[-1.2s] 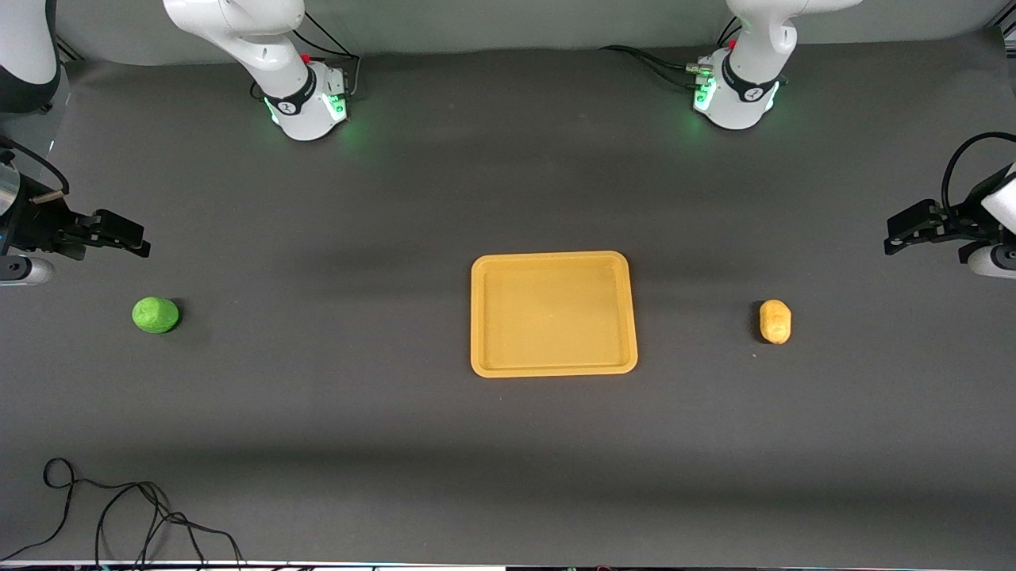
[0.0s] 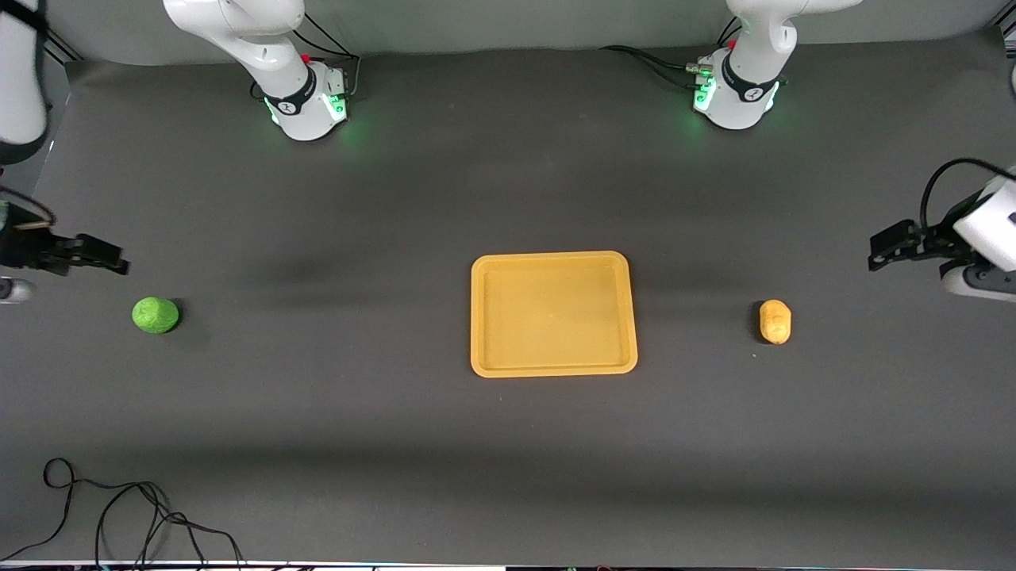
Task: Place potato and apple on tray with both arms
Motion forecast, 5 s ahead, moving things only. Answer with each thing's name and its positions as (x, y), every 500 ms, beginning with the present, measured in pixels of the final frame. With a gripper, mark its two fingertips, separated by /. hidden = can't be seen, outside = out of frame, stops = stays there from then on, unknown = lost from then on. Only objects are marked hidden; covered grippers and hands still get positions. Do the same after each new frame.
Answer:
green apple: (154, 314) (154, 314) (154, 314) (154, 314) (154, 314) (119, 308) (85, 302) (75, 297) (161, 300) (169, 298) (174, 298)
yellow potato: (775, 320) (775, 320) (774, 321) (772, 323) (772, 327) (771, 328) (770, 329) (754, 330) (679, 330) hidden hidden
robot's left gripper: (873, 265)/(938, 273) (802, 300)/(853, 308) (758, 313)/(800, 322) (762, 315)/(787, 321) (776, 323)/(783, 325) (779, 324)/(780, 324) (758, 321)/(790, 328) (758, 328)/(783, 334) (663, 329)/(691, 331) (599, 319)/(625, 321) (597, 319)/(629, 321)
robot's right gripper: (72, 270)/(126, 269) outside/(48, 248) (56, 274)/(103, 271) (121, 307)/(159, 303) (135, 319)/(171, 315) (135, 332)/(161, 327) (65, 322)/(98, 315) (47, 310)/(86, 303) (145, 311)/(184, 307) (153, 309)/(191, 306) (158, 309)/(197, 305)

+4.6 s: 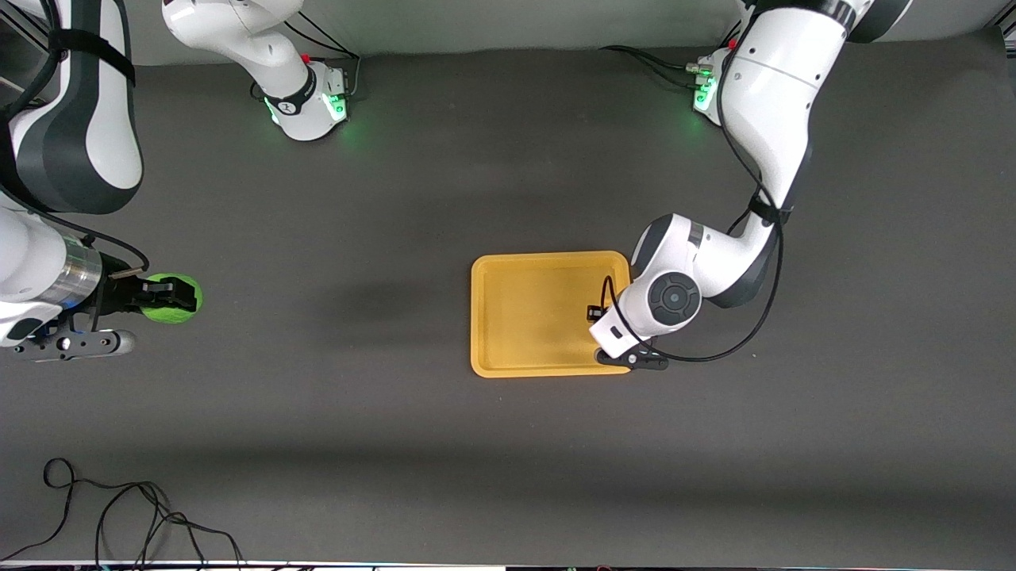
green apple: (170, 298) (175, 298) (189, 297) (279, 280) (449, 256) (548, 268) (549, 306) stops
robot's left gripper: (599, 319)/(624, 321) (596, 319)/(631, 322) (605, 327)/(649, 330) (734, 346)/(787, 350) (841, 301)/(901, 308) (847, 277)/(907, 283) (849, 275)/(910, 281) (849, 275)/(910, 281) (846, 275)/(908, 282) (840, 275)/(903, 283) (837, 279)/(899, 287)
robot's right gripper: (154, 309)/(192, 306) (158, 309)/(197, 305) (168, 309)/(206, 305) (251, 293)/(290, 293) (430, 262)/(467, 268) (532, 274)/(565, 282) (536, 312)/(564, 319) (529, 317)/(562, 325) (516, 285)/(565, 297) (391, 254)/(448, 265) (231, 249)/(287, 257)

